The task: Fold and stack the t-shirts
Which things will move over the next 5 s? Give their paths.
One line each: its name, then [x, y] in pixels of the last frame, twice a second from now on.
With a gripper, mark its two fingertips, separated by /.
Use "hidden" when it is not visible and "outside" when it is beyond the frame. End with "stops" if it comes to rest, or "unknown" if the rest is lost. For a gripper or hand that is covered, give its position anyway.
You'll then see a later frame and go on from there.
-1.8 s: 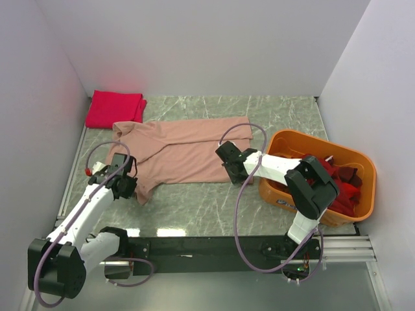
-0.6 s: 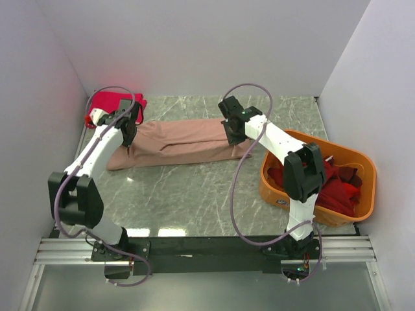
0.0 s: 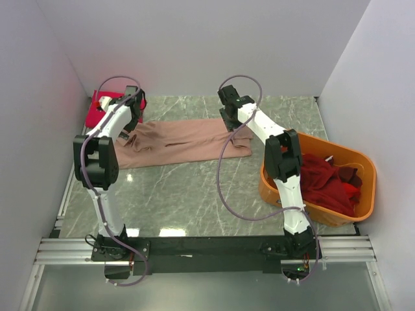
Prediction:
robot's left gripper: [123, 137]/[132, 122] [127, 144]/[139, 127] [131, 156]/[144, 141] [133, 155]/[145, 140] [136, 149]/[149, 134] [130, 117]/[143, 103] [131, 149]/[146, 135] [118, 126]/[133, 113] [129, 127]/[144, 114] [136, 144]/[152, 132] [138, 147]/[153, 136]
robot's right gripper: [234, 130]/[242, 127] [232, 137]/[245, 131] [229, 145]/[240, 138] [245, 126]/[258, 122] [218, 146]/[231, 142] [221, 159]/[233, 157] [219, 158]/[231, 156] [221, 157]/[233, 154] [219, 144]/[232, 142] [216, 128]/[228, 127] [222, 150]/[234, 150]

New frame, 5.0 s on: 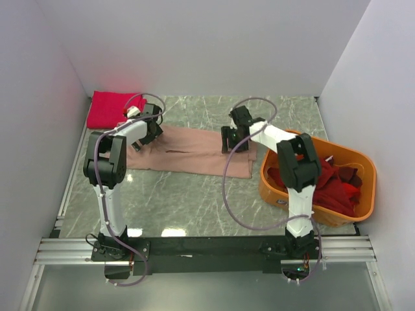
pink printed t-shirt: [182, 150] [202, 177] [203, 177] [200, 166] [198, 161] [198, 161] [198, 161] [198, 161] [198, 161] [197, 162] [197, 168]
robot's left gripper: [139, 148]/[154, 137] [164, 153]/[182, 147] [192, 129]/[210, 125] [192, 117]/[208, 110] [186, 100]/[205, 91] [176, 205]/[196, 197] [175, 233]/[195, 224] [170, 230]/[185, 220] [177, 221]/[183, 217] [181, 222]/[181, 222] [180, 238]/[180, 238]
robot's right gripper: [222, 153]/[235, 153] [218, 207]/[231, 203] [204, 225]/[215, 218] [194, 220]/[205, 213] [198, 197]/[211, 191] [217, 211]/[230, 206] [221, 219]/[235, 214] [221, 219]/[233, 215] [221, 221]/[233, 217] [225, 223]/[225, 223] [229, 229]/[229, 229]

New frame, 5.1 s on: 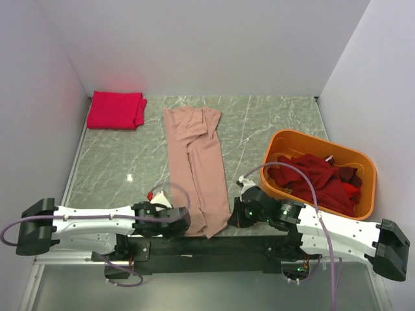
pink printed t-shirt: [197, 170] [195, 153] [195, 147] [194, 145] [194, 144] [194, 144] [194, 144] [196, 154] [198, 185] [196, 172] [194, 167]
robot's left gripper: [183, 232]/[183, 232] [181, 182]/[181, 182] [173, 154]/[173, 154] [174, 144]/[174, 144] [166, 143]/[182, 132] [162, 174]/[179, 162] [171, 179]/[177, 175] [177, 185]/[177, 185] [182, 225]/[182, 225] [173, 181]/[173, 181] [165, 159]/[165, 159]
robot's right gripper: [229, 222]/[229, 222] [220, 176]/[220, 176] [213, 149]/[213, 149] [210, 143]/[210, 143] [207, 137]/[219, 137] [217, 169]/[230, 170] [216, 174]/[226, 175] [225, 185]/[225, 185] [235, 210]/[235, 210] [233, 167]/[233, 167] [221, 144]/[221, 144]

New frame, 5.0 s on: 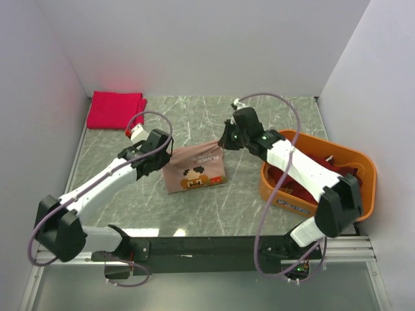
pink printed t-shirt: [194, 167] [193, 165] [193, 166] [193, 166] [192, 165] [191, 163] [191, 167] [191, 166] [190, 165] [186, 152] [161, 128]
robot's left gripper: [165, 158]/[165, 158] [155, 154]/[170, 143] [159, 156]/[176, 145] [169, 153]/[174, 150] [172, 150]/[172, 150] [165, 148]/[165, 148] [154, 159]/[171, 148] [153, 173]/[171, 162] [166, 169]/[173, 166] [164, 147]/[164, 147] [139, 115]/[139, 115]
robot's right gripper: [220, 143]/[220, 143] [209, 139]/[220, 140] [209, 141]/[223, 142] [209, 144]/[220, 145] [213, 147]/[213, 147] [209, 138]/[209, 138] [206, 142]/[216, 142] [213, 142]/[230, 142] [225, 155]/[242, 155] [229, 158]/[246, 158] [232, 156]/[249, 155]

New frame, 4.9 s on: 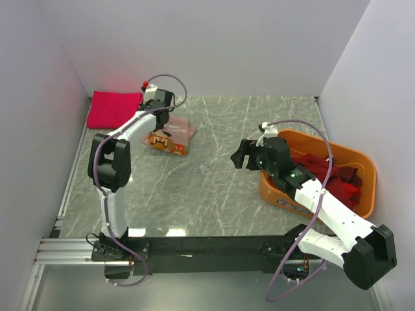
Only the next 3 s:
pink printed t-shirt: [167, 133] [145, 117] [129, 106] [122, 104] [117, 112] stops
robot's left gripper: [146, 121]/[146, 121] [127, 99]/[127, 99] [118, 86]/[118, 86] [111, 81]/[111, 81] [90, 104]/[108, 104] [88, 96]/[108, 89] [138, 138]/[158, 128]

